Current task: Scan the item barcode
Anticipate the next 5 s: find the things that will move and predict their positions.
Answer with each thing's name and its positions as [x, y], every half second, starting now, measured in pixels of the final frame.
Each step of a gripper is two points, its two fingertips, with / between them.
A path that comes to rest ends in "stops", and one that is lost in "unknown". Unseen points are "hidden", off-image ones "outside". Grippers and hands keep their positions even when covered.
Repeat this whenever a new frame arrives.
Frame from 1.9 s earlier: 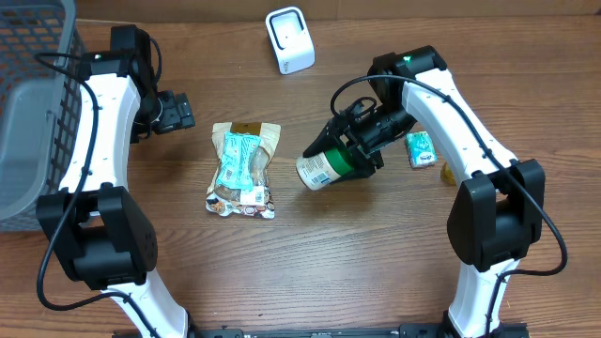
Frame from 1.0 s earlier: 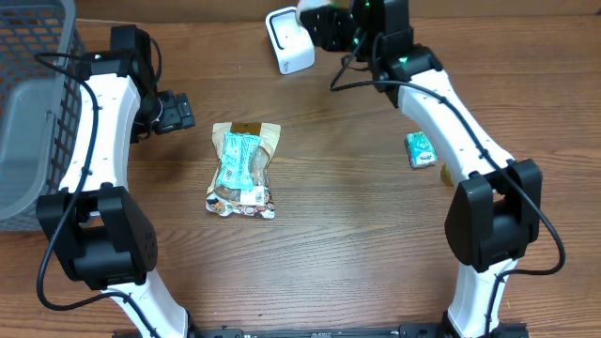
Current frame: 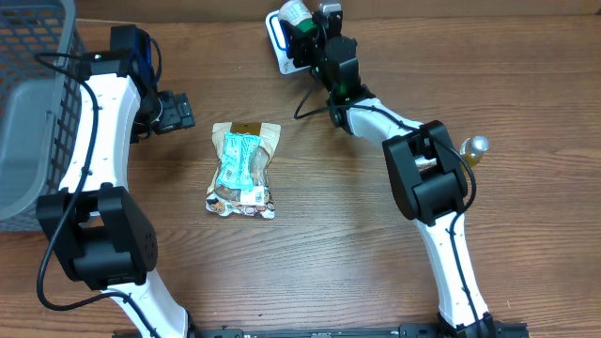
white jar with green lid: [298, 19] [311, 18] [325, 18] [351, 62] [396, 171] [405, 182] [406, 180] [406, 179] [409, 181] [417, 185] [417, 185]
robot's right gripper: [289, 24]/[310, 20] [289, 23]/[310, 19] [290, 28]/[311, 25] [372, 83]/[399, 86] [386, 171]/[412, 174] [393, 185]/[421, 186] [387, 174]/[432, 175] [372, 138]/[394, 141] [377, 162]/[391, 163] [386, 172]/[408, 174] [317, 145]/[337, 148]

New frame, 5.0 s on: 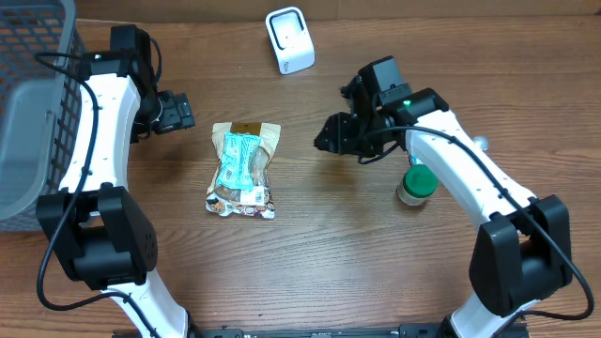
flat teal packet: [239, 161] [239, 161] [239, 161] [244, 160] [246, 151] [276, 135] [301, 138] stops
robot's left gripper: [140, 140]/[185, 126] [145, 136]/[189, 122] [210, 164]/[223, 160] [230, 172]/[239, 169] [232, 168]/[233, 168] [263, 140]/[264, 140] [288, 143]/[288, 143] [287, 143]/[287, 143] [275, 158]/[289, 161] [287, 151]/[292, 157] [290, 152]/[290, 153]
robot's right gripper: [317, 145]/[337, 148] [303, 150]/[324, 150] [307, 148]/[329, 148] [307, 148]/[329, 148] [292, 145]/[326, 145] [301, 118]/[320, 127] [303, 122]/[308, 125] [307, 123]/[307, 123] [305, 125]/[305, 125] [303, 127]/[303, 127] [300, 123]/[307, 126]

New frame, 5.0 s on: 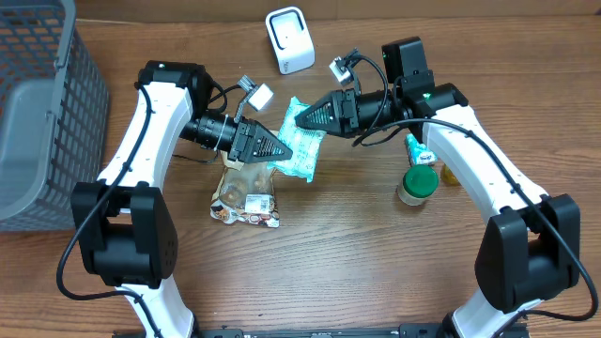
flat teal packet: [300, 140] [299, 139] [296, 131] [305, 135] [315, 153] [314, 141] [313, 129] [310, 104] [301, 24] [293, 12] [286, 17]
robot's left gripper: [290, 152]/[290, 153] [290, 151]/[290, 151] [284, 141]/[285, 143] [242, 127]/[252, 128] [219, 140]/[243, 136] [228, 144]/[255, 141] [234, 141]/[264, 140] [177, 142]/[213, 129] [157, 147]/[195, 125] stops
robot's right gripper: [300, 123]/[307, 126] [301, 131]/[305, 133] [299, 121]/[300, 121] [311, 131]/[312, 131] [320, 149]/[322, 149] [326, 155]/[328, 155] [320, 152]/[322, 152] [311, 92]/[313, 91] [311, 13]/[313, 11] outside [292, 18]/[293, 16]

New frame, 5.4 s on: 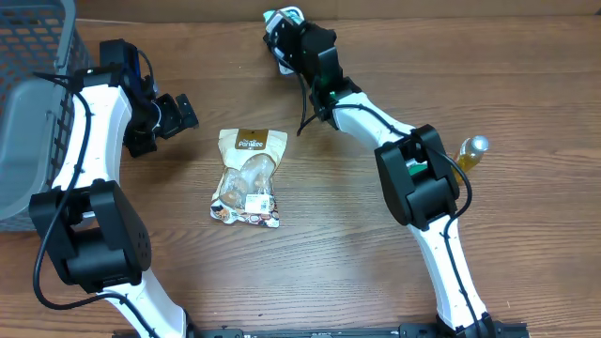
flat teal packet: [280, 22] [277, 25] [300, 66] [328, 116] [357, 166] [363, 177] [363, 178] [363, 178] [374, 177] [375, 177] [383, 180]
robot's right gripper: [287, 27]/[288, 26] [281, 34]/[282, 32] [289, 20]/[290, 18] [337, 118]/[338, 117] [350, 165]/[371, 161] [336, 148]/[361, 147] [305, 173]/[329, 170] [330, 178]/[354, 177] [340, 177]/[366, 177] [318, 176]/[344, 174] [328, 178]/[355, 174]

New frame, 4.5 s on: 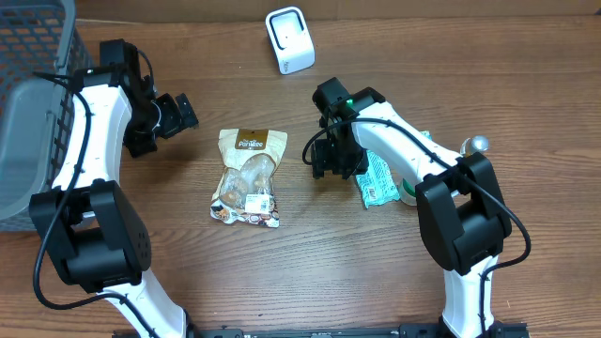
flat teal packet: [375, 177] [383, 180] [389, 182] stops
robot's left gripper: [157, 147]/[195, 125] [157, 147]/[195, 125] [157, 147]/[195, 125] [157, 147]/[195, 125] [157, 147]/[195, 125] [157, 141]/[194, 119] [191, 156]/[223, 143] [211, 172]/[247, 167] [216, 181]/[248, 177] [221, 170]/[248, 165] [221, 168]/[243, 164]
robot's right gripper: [318, 176]/[344, 174] [328, 178]/[355, 174] [348, 175]/[377, 173] [307, 157]/[345, 156] [293, 145]/[331, 145] stops

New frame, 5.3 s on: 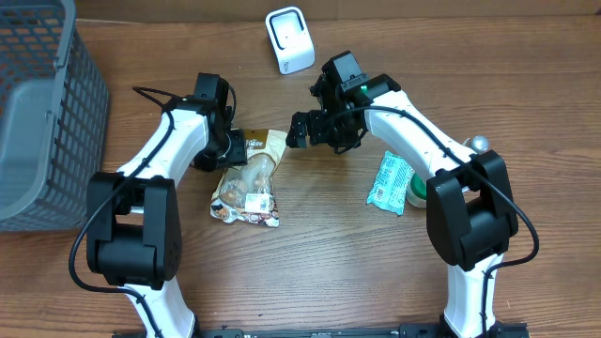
beige and brown snack pouch: [248, 177] [255, 177] [263, 181] [271, 184] [271, 182] [268, 175] [265, 169] stops
robot's left gripper: [223, 163]/[243, 161] [244, 165]/[262, 165] [247, 160]/[268, 160] [232, 199]/[253, 199] [230, 202]/[248, 203] [224, 186]/[244, 187] [232, 142]/[232, 142] [237, 121]/[238, 121] [262, 128]/[262, 128] [251, 115]/[251, 115] [225, 130]/[225, 130]
robot's right gripper: [291, 144]/[328, 142] [310, 131]/[343, 133] [313, 129]/[345, 132] [287, 138]/[318, 135] [283, 144]/[314, 139] [287, 164]/[311, 161] [276, 136]/[306, 129] [292, 125]/[324, 120] [323, 123]/[356, 126] stops

